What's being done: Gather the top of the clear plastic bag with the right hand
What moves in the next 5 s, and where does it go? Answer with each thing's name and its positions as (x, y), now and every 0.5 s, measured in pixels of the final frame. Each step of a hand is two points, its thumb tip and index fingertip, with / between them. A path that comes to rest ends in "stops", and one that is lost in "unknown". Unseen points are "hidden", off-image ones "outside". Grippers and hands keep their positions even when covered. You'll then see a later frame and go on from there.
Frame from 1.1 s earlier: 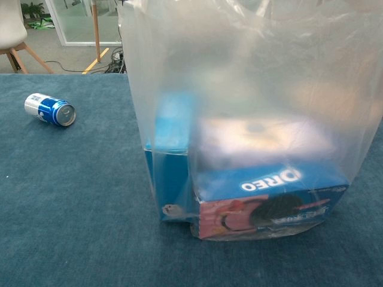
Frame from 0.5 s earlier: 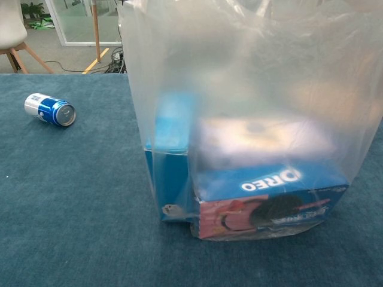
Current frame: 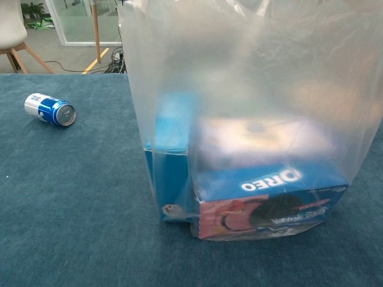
clear plastic bag of snack boxes: (253, 111) (252, 111) (252, 111) (250, 111) (249, 111) (247, 114) (244, 120) (242, 123) (243, 123) (251, 124) (250, 119)
right robot hand: outside outside outside (373, 58)/(374, 0) (342, 23)/(295, 0) (303, 18)/(234, 7) (269, 56)/(200, 25) (218, 45)/(184, 39) (251, 43)/(193, 44) (310, 62)/(222, 61) (281, 20)/(195, 31)

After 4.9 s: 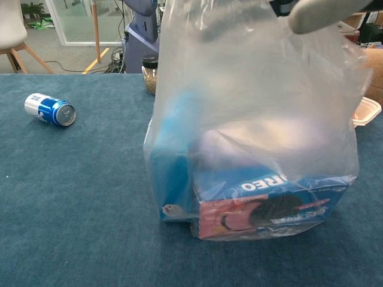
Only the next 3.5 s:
clear plastic bag of snack boxes: (252, 120) (242, 118) (241, 114) (238, 114) (236, 115) (238, 114) (239, 110) (222, 74)
right robot hand: (291, 25)/(202, 38) (239, 0)/(165, 3) outside outside outside outside outside outside

